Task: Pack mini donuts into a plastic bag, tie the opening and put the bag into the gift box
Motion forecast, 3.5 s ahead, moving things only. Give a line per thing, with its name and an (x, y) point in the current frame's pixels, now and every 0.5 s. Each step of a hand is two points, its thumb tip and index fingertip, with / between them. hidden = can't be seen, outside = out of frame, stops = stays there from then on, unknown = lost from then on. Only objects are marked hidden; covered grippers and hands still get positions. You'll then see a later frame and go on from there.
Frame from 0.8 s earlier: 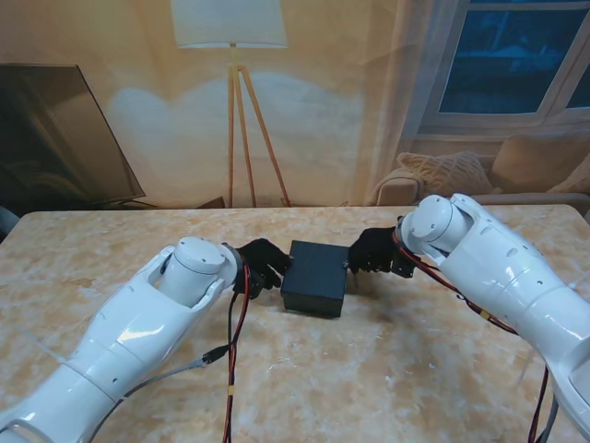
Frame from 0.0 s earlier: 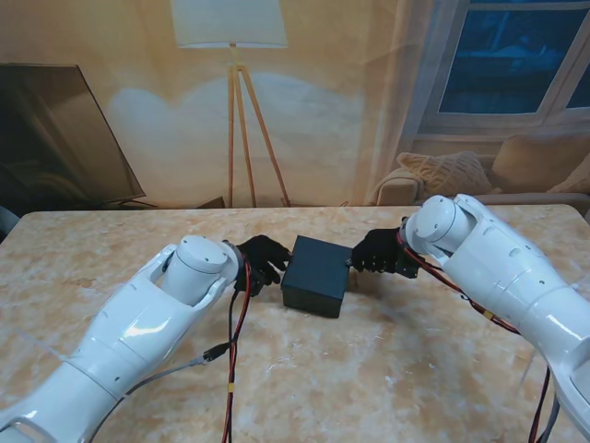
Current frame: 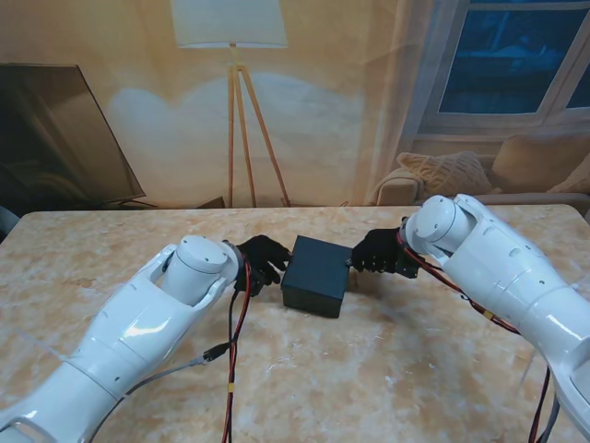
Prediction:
left hand: (290, 254)/(286, 268) (291, 261)/(289, 269) (292, 265)/(291, 271) (294, 265)/(291, 271) (295, 265)/(291, 271) (290, 264)/(286, 271) (277, 260)/(273, 269) (263, 257)/(260, 267)
right hand: (352, 253)/(348, 264) (350, 256)/(346, 265) (350, 258)/(345, 265) (350, 258)/(345, 264) (351, 258)/(346, 262) (353, 259)/(348, 264) (356, 263)/(355, 271) (360, 266)/(362, 278)

